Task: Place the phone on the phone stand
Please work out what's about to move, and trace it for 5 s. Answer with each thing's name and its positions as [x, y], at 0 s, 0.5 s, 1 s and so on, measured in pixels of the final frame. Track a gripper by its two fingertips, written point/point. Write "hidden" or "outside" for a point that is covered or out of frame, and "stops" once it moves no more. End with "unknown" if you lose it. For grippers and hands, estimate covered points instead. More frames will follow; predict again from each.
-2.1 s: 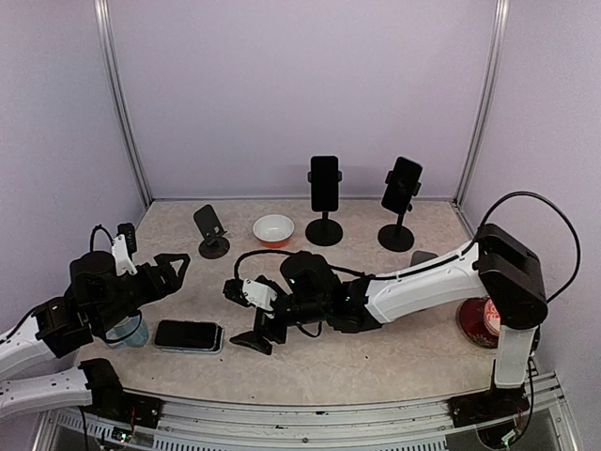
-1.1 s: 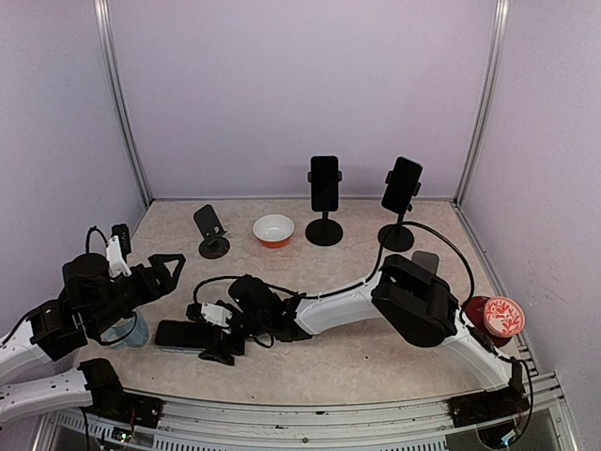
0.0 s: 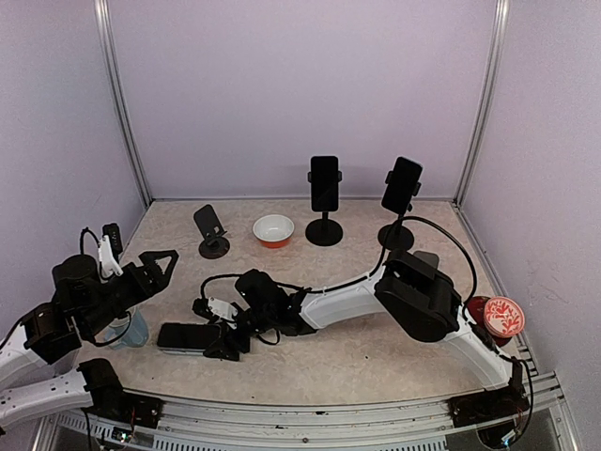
robot's left gripper: [153, 268]/[176, 254] [153, 268]/[175, 253] [153, 268]/[175, 254] [153, 272]/[175, 257] [159, 285]/[183, 272] [161, 285]/[186, 272] [157, 282]/[181, 268] stops
robot's right gripper: [206, 356]/[209, 329] [205, 358]/[210, 326] [205, 357]/[211, 324] [205, 356]/[211, 324] [208, 350]/[215, 321] [209, 348]/[217, 319] [213, 348]/[222, 319] [217, 345]/[222, 313] [207, 345]/[206, 311] [207, 353]/[208, 319] [206, 354]/[206, 323]

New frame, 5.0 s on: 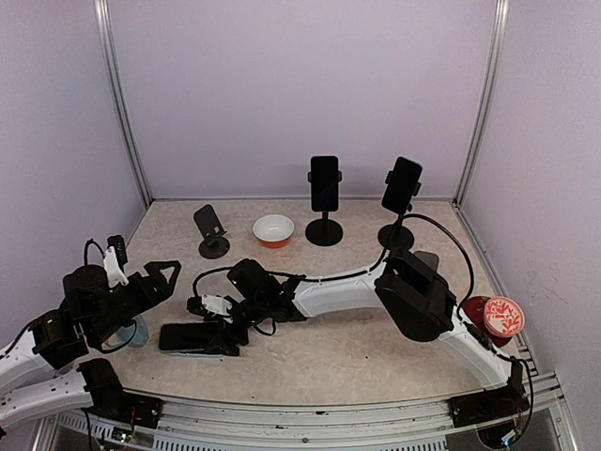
black phone: [191, 335] [191, 336] [204, 338] [214, 302] [226, 284] [231, 272] [225, 263] [235, 252] stops
robot's left gripper: [155, 279]/[179, 264] [154, 278]/[178, 264] [151, 274]/[170, 259] [179, 274]/[195, 262] [192, 274]/[199, 251] [199, 273]/[201, 249] [180, 245]/[192, 237] [189, 259]/[214, 247] [201, 260]/[224, 245] [203, 262]/[224, 246] [204, 265]/[222, 251]
robot's right gripper: [206, 354]/[206, 323] [206, 353]/[206, 326] [218, 355]/[219, 327] [228, 326]/[235, 293] [237, 308]/[250, 276] [239, 301]/[255, 270] [234, 291]/[253, 261] [240, 280]/[262, 252] [235, 285]/[256, 256] [236, 282]/[258, 252] [237, 280]/[260, 252]

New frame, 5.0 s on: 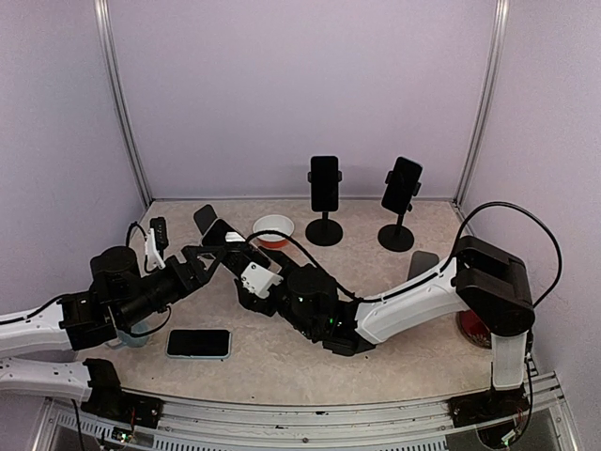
black phone: [236, 250] [235, 254] [235, 252] [231, 251] [230, 253] [225, 260] [224, 262] [224, 263] [224, 263] [224, 263] [219, 259]
robot's left gripper: [204, 264]/[223, 250] [201, 266]/[218, 253] [201, 265]/[221, 248] [200, 264]/[219, 243] [203, 259]/[219, 237] [203, 260]/[219, 237] [204, 261]/[221, 238] [204, 258]/[219, 236] [208, 260]/[223, 236] [213, 259]/[224, 238] [212, 260]/[224, 242]
robot's right gripper: [237, 281]/[260, 252] [237, 284]/[260, 256] [237, 283]/[260, 254] [231, 278]/[254, 248] [231, 284]/[253, 254] [227, 290]/[247, 260] [227, 290]/[245, 260] [227, 296]/[243, 267] [228, 291]/[243, 266] [230, 287]/[245, 264] [228, 296]/[247, 263]

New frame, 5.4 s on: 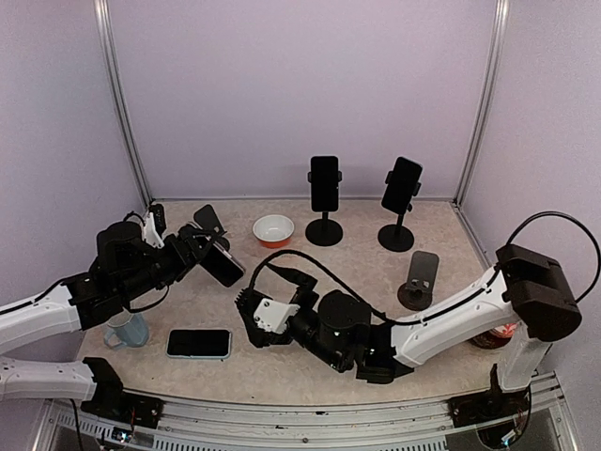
black phone: [215, 256] [218, 239] [223, 228] [218, 217] [214, 202] [213, 204] [211, 207] [212, 214] [213, 220] [225, 227] [239, 238]
robot's left gripper: [198, 250]/[214, 234] [199, 228]/[221, 214] [206, 220]/[229, 208] [193, 214]/[219, 201] [192, 196]/[218, 181] [191, 198]/[217, 185] [189, 202]/[215, 189] [192, 210]/[217, 198] [192, 212]/[217, 200] [191, 211]/[222, 195] [187, 201]/[218, 183]
robot's right gripper: [241, 312]/[268, 267] [319, 315]/[355, 284] [347, 323]/[384, 297] [346, 338]/[381, 311] [353, 338]/[389, 313] [357, 340]/[393, 315] stops

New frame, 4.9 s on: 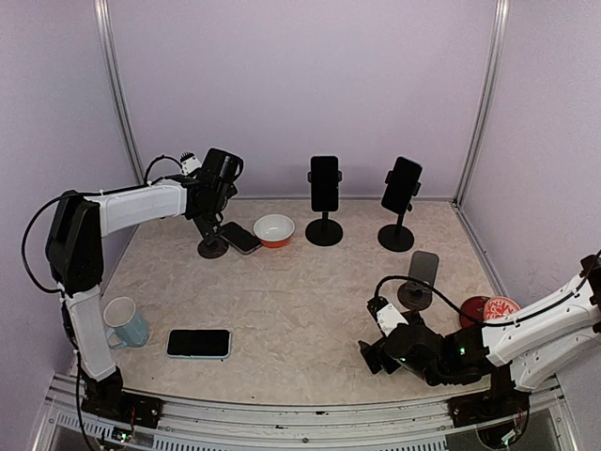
orange and white bowl: [273, 230] [273, 230] [273, 230] [273, 230] hidden hidden hidden hidden [293, 219] stops
robot's left gripper: [187, 202]/[218, 184] [187, 200]/[218, 183] [187, 209]/[221, 192] [187, 248]/[223, 235] [166, 250]/[198, 231] [161, 249]/[190, 228] [165, 252]/[194, 231] [160, 252]/[190, 231] [160, 254]/[190, 233] [158, 252]/[187, 231] [157, 250]/[185, 229]
robot's right gripper: [360, 343]/[395, 318] [359, 344]/[394, 318] [328, 335]/[360, 301] [256, 329]/[275, 289] [234, 343]/[243, 302] [226, 259]/[245, 230] [248, 243]/[268, 216] [276, 229]/[296, 204] [246, 259]/[261, 227] [232, 250]/[254, 227] [244, 254]/[268, 238]

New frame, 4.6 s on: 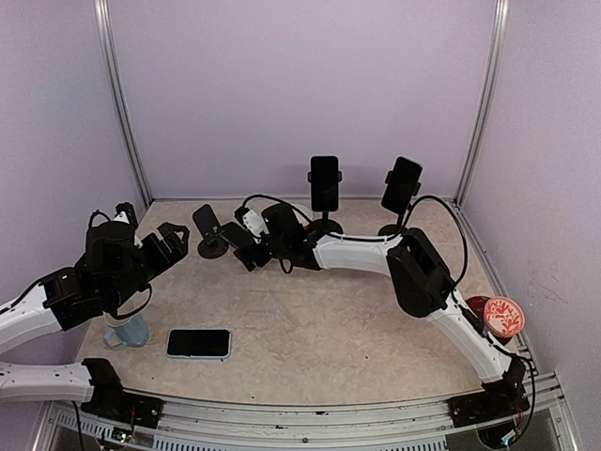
black phone: [239, 238] [239, 238] [239, 238] [239, 238] [239, 238] [236, 238] [235, 238] [239, 241] [248, 250] [258, 259] [269, 266]
robot's left gripper: [158, 251]/[186, 230] [156, 250]/[185, 229] [156, 250]/[186, 230] [161, 249]/[193, 231] [192, 232]/[230, 228] [240, 234]/[271, 237] [248, 234]/[276, 238] [255, 244]/[280, 248] [261, 251]/[285, 255] [282, 275]/[306, 281] [283, 244]/[312, 250]
robot's right gripper: [236, 255]/[259, 234] [243, 255]/[267, 240] [240, 257]/[263, 243] [240, 256]/[264, 244] [262, 264]/[288, 250] [292, 297]/[318, 281] [293, 304]/[320, 285] [294, 304]/[321, 285] [294, 302]/[322, 282] [302, 292]/[330, 271] [314, 264]/[345, 245]

